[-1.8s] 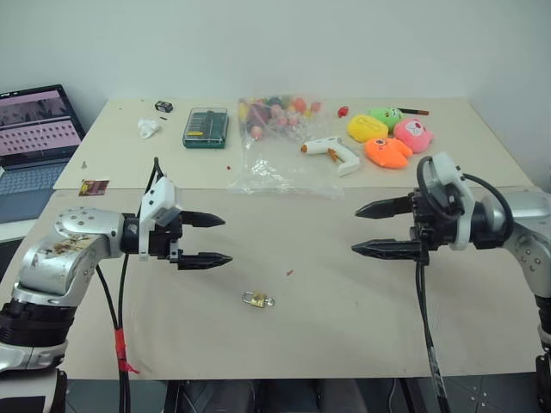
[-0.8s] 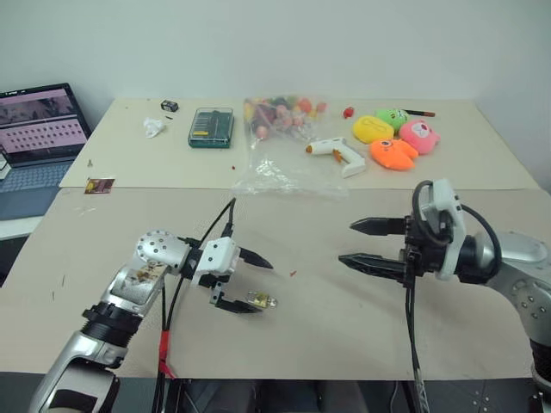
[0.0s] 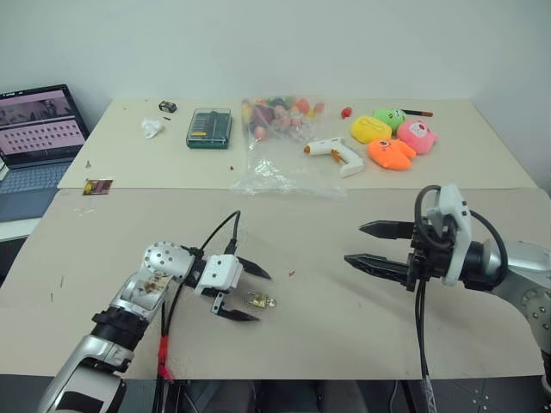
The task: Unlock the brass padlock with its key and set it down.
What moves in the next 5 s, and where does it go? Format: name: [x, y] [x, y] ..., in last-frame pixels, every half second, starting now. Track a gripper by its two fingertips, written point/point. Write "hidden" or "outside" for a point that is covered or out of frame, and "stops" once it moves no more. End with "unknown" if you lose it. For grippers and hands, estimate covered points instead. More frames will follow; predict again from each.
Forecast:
brass padlock: [257, 299] [256, 301] [254, 302] [275, 271] [285, 257] [288, 261] [290, 262] [292, 257] [295, 250] stops
small silver key: [272, 302] [270, 303] [269, 305] [290, 271] [299, 255] [303, 259] hidden hidden hidden hidden hidden
left gripper: [271, 278]/[260, 320] [268, 288]/[260, 315] [264, 298]/[260, 311] [283, 264]/[280, 277] [291, 249]/[289, 264] [295, 252]/[292, 267] [298, 253]/[295, 268] [300, 248]/[297, 262] [303, 240]/[299, 254] stops
right gripper: [358, 228]/[343, 257] [360, 225]/[345, 255] [362, 223]/[346, 253] [344, 230]/[332, 252] [324, 244]/[313, 266] [313, 250]/[301, 272] [305, 256]/[299, 267] [303, 255]/[302, 258] [306, 248]/[306, 251] stops

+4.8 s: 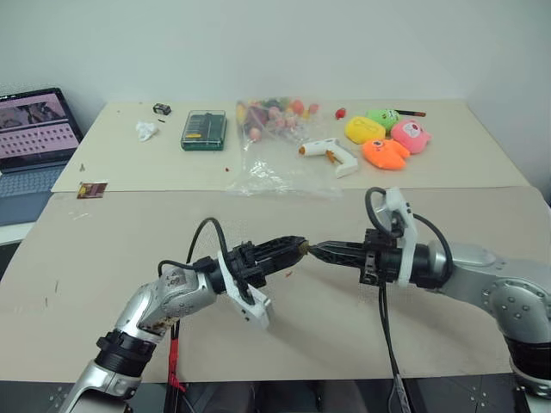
brass padlock: [298, 249] [299, 247] [299, 246] [298, 248] [298, 248] [300, 254] [303, 260] [307, 260] [313, 260] [317, 265] [320, 266]
left gripper: [306, 239]/[302, 255] [308, 238]/[305, 255] [310, 237]/[307, 255] [307, 237]/[306, 258] [300, 225]/[307, 265] [298, 239]/[302, 265] [297, 253]/[297, 264] [306, 265]/[305, 271] [314, 274]/[313, 279] [316, 266]/[315, 271] [317, 263]/[317, 268]
right gripper: [308, 247]/[308, 250] [309, 240]/[305, 249] [309, 236]/[302, 249] [307, 241]/[301, 250] [307, 241]/[301, 250] [310, 247]/[304, 257] [313, 253]/[307, 264] [318, 254]/[312, 265] [323, 253]/[318, 264] [328, 257]/[322, 270] [331, 257]/[325, 270]

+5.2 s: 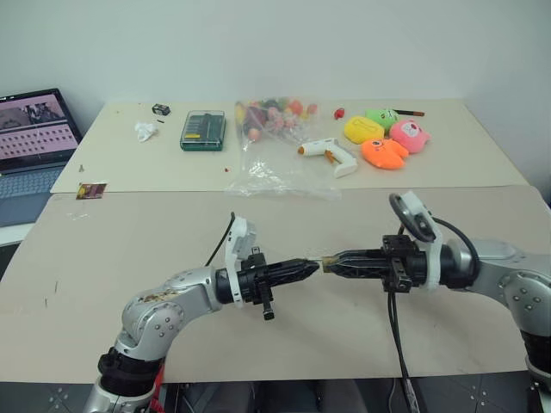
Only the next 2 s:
brass padlock: [321, 265] [325, 271] [328, 256] [313, 256] [302, 268]
left gripper: [319, 263]/[319, 268] [315, 261]/[315, 265] [285, 252]/[293, 271] [263, 248]/[278, 283] [262, 249]/[279, 288]
right gripper: [332, 256]/[326, 268] [335, 266]/[331, 276] [337, 254]/[332, 263] [321, 254]/[317, 261] [310, 265]/[307, 272]

